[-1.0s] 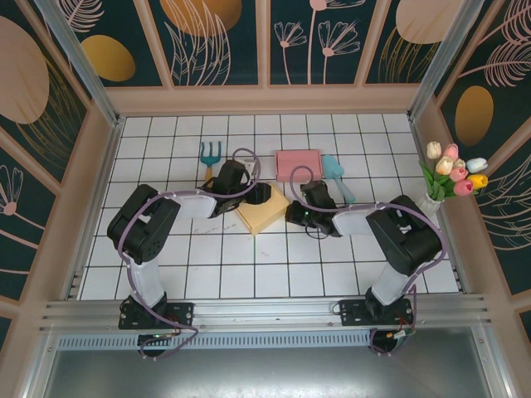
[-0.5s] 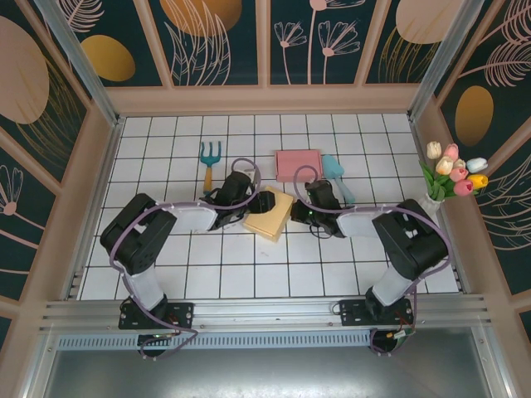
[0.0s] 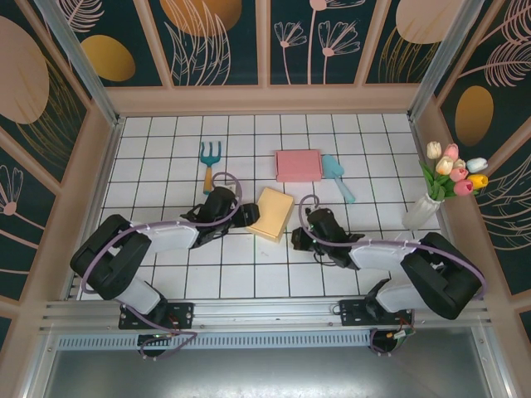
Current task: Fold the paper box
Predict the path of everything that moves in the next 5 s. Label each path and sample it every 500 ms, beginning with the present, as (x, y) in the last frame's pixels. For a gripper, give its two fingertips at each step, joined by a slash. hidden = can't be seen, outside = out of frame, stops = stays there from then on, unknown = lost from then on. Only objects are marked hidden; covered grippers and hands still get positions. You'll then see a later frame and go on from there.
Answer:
yellow paper box: (270, 215) (271, 214) (270, 213) (268, 213) (268, 211) (262, 203) (256, 196) (245, 181) (243, 176) stops
robot's left gripper: (241, 212)/(256, 210) (248, 216)/(262, 214) (235, 202)/(250, 197) (220, 221)/(235, 215) (235, 229)/(248, 222) (245, 221)/(258, 214) (233, 191)/(247, 184) (223, 179)/(236, 171) (220, 169)/(234, 161) (206, 162)/(229, 151) (158, 151)/(188, 141)
robot's right gripper: (294, 235)/(294, 235) (274, 237)/(275, 238) (270, 232)/(273, 232) (284, 200)/(300, 200) (281, 196)/(296, 194) (279, 200)/(291, 198) (272, 202)/(282, 200) (256, 179)/(267, 177) (253, 169)/(265, 167) (258, 165)/(271, 163) (290, 150)/(321, 145)

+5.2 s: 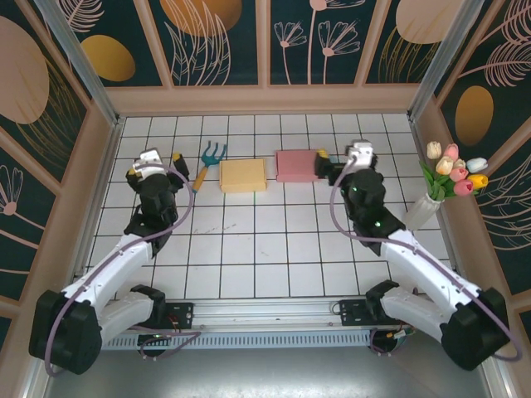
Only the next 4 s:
robot's left gripper: (140, 165)/(172, 156) (136, 193)/(166, 185) (137, 186)/(166, 180) (142, 182)/(171, 178) stops
robot's right gripper: (324, 150)/(357, 150) (371, 188)/(398, 198) (369, 182)/(397, 191) (360, 175)/(388, 180) stops

